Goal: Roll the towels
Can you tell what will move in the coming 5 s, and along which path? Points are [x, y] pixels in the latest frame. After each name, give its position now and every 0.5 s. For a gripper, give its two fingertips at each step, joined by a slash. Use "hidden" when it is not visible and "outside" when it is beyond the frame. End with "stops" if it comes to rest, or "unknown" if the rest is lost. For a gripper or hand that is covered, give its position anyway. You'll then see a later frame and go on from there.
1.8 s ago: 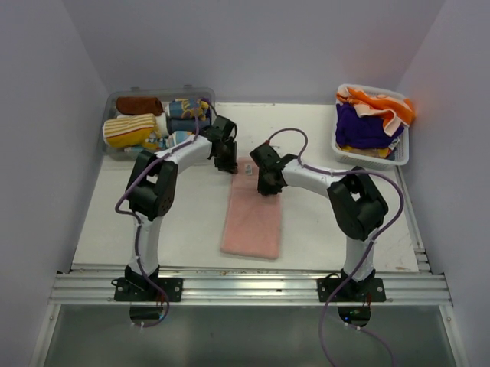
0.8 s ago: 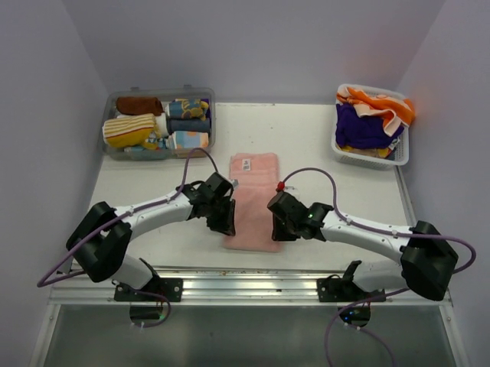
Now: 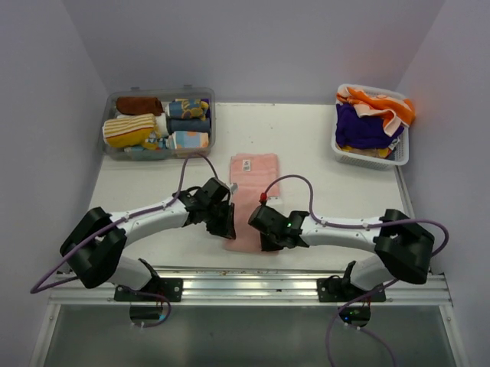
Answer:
pink towel: [253, 203] [253, 204] [253, 204] [253, 204] [253, 204] [253, 202] [254, 197] [254, 192] [254, 188] stops
robot's left gripper: [232, 236]/[235, 237] [226, 235]/[233, 236] [218, 249]/[226, 250] [222, 251]/[230, 251] [225, 253]/[230, 253] [228, 250]/[228, 250] [236, 230]/[236, 230] [233, 213]/[233, 213] [232, 211]/[232, 211] [226, 199]/[232, 198] [250, 199]/[253, 198]
robot's right gripper: [263, 246]/[267, 245] [267, 241]/[277, 241] [277, 253]/[287, 253] [276, 253]/[283, 252] [275, 252]/[283, 251] [278, 250]/[278, 250] [276, 226]/[276, 226] [276, 208]/[276, 208] [276, 203]/[276, 203] stops

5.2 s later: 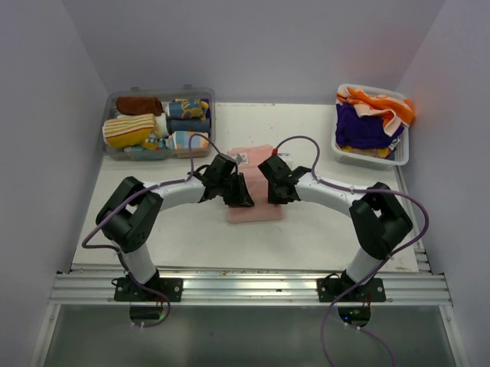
pink towel: [253, 185] [254, 184] [255, 184] [256, 183] [256, 184] [261, 193] [269, 205] [271, 205] [270, 205] [268, 204] [266, 204]
robot's left gripper: [250, 204]/[253, 204] [252, 202]/[255, 201] [250, 198]/[252, 198] [248, 202]/[250, 202] [248, 202]/[250, 201] [243, 200]/[246, 200] [244, 201]/[246, 201] [245, 201]/[247, 201] [243, 200]/[247, 200] [229, 188]/[242, 186] [214, 196]/[231, 192]
robot's right gripper: [276, 200]/[276, 200] [263, 194]/[267, 194] [264, 200]/[266, 200] [272, 190]/[274, 190] [274, 199]/[275, 199] [259, 222]/[260, 222] [256, 224]/[262, 223] [232, 233]/[248, 223] [243, 226]/[243, 225] [238, 224]/[239, 223] [241, 226]/[242, 226]

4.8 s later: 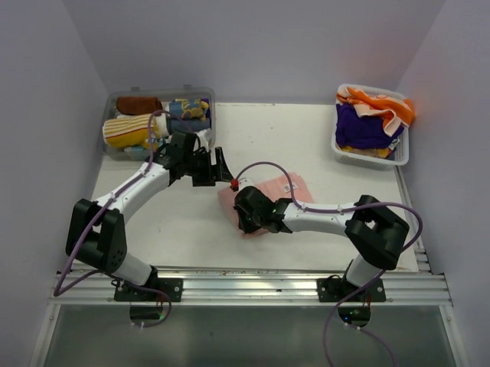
pink towel: [266, 204] [266, 205] [267, 206] [265, 206] [263, 206] [263, 207] [263, 209] [263, 212] stops
robot's left gripper: [216, 184]/[233, 180] [218, 207]/[233, 201] [230, 208]/[235, 205] [230, 206]/[231, 206] [229, 207]/[229, 207] [227, 207]/[227, 207] [216, 201]/[226, 195] [220, 200]/[229, 195] [233, 200]/[241, 197] [238, 202]/[246, 199] [243, 201]/[250, 198]
robot's right gripper: [241, 226]/[242, 226] [242, 227]/[242, 227] [243, 228]/[243, 227] [238, 223]/[251, 216] [225, 227]/[240, 215] [231, 220]/[231, 220] [234, 217]/[234, 217] [237, 217]/[238, 217] [240, 218]/[240, 218] [241, 218]/[242, 219] [251, 210]/[258, 210]

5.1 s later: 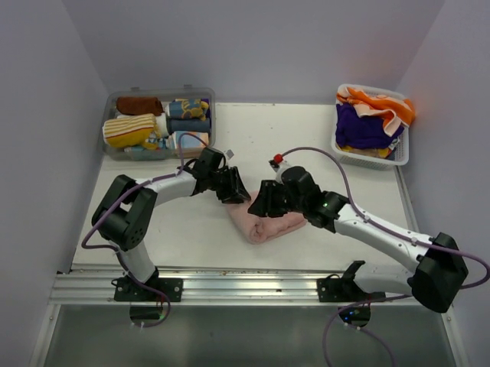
pink towel: [263, 213] [263, 213] [263, 213] [264, 213] [265, 213] [266, 213] [266, 213] [266, 208] [266, 203] [258, 203] [253, 208]
robot's left gripper: [243, 201]/[250, 199] [244, 202]/[250, 199] [244, 202]/[251, 200] [244, 202]/[250, 200] [244, 202]/[250, 200] [244, 202]/[250, 200] [244, 202]/[250, 200] [244, 203]/[250, 201] [243, 202]/[250, 200] [235, 196]/[251, 191] [220, 183]/[239, 176]
robot's right gripper: [249, 211]/[256, 210] [251, 220]/[254, 219] [253, 225]/[255, 224] [244, 224]/[256, 218] [240, 225]/[251, 218] [229, 227]/[239, 219] [234, 228]/[245, 219] [241, 228]/[255, 218] [253, 218]/[256, 216] [247, 217]/[248, 216] [237, 224]/[238, 224]

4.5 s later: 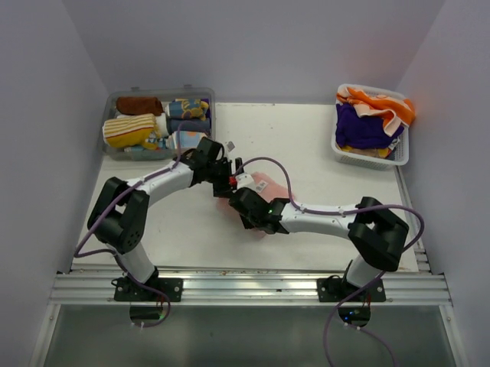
pink towel: [258, 203] [253, 208] [248, 212] [246, 214] [246, 215] [248, 216] [250, 216] [249, 215] [248, 215] [245, 213] [243, 213]
robot's left gripper: [235, 196]/[251, 191] [220, 183]/[238, 176] [207, 189]/[225, 183] [216, 210]/[232, 203] [212, 213]/[227, 203] [222, 212]/[234, 203] [226, 211]/[238, 203] [226, 211]/[238, 203] [224, 212]/[239, 203] [219, 212]/[236, 202] [225, 214]/[239, 206]
robot's right gripper: [247, 217]/[248, 216] [237, 224]/[238, 224] [237, 223]/[238, 223] [235, 221]/[236, 221] [234, 221]/[235, 221] [236, 218]/[241, 221] [232, 219]/[251, 212] [232, 232]/[246, 217] [241, 224]/[242, 223] [241, 218]/[242, 217] [238, 219]/[239, 219]

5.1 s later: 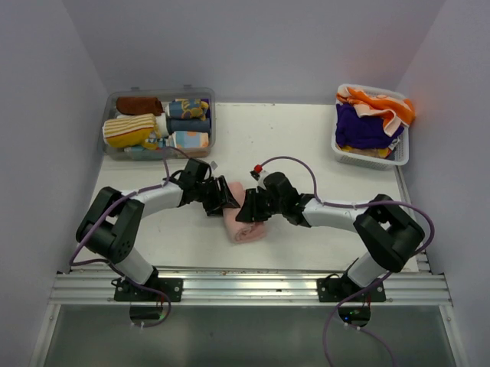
pink towel: [243, 213] [243, 213] [243, 212] [245, 212] [245, 206] [244, 205] [244, 204] [244, 202] [243, 200] [240, 197] [238, 196]
robot's left gripper: [229, 213]/[239, 207] [231, 213]/[240, 208] [231, 212]/[240, 207] [230, 213]/[240, 207] [222, 210]/[237, 200] [227, 213]/[243, 204] [235, 215]/[249, 206] [240, 215]/[249, 210] [237, 206]/[246, 203] stops
robot's right gripper: [236, 220]/[242, 219] [237, 220]/[256, 210] [229, 233]/[245, 217] [238, 228]/[242, 224] [241, 220]/[246, 218] [242, 218]/[245, 218] [244, 220]/[247, 220] [242, 221]/[244, 222] [252, 215]/[265, 216] [253, 216]/[259, 216] [249, 217]/[255, 217]

